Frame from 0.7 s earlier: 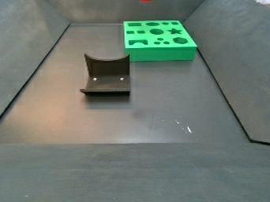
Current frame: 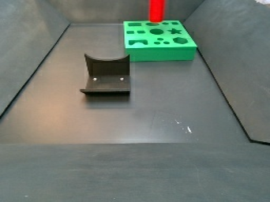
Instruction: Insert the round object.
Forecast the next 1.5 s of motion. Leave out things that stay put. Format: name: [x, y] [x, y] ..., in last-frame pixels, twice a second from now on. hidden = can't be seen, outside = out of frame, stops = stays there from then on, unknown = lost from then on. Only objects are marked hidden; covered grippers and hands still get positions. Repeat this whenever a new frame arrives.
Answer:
red cylinder: [157, 11] [159, 14] [159, 17] [155, 16]

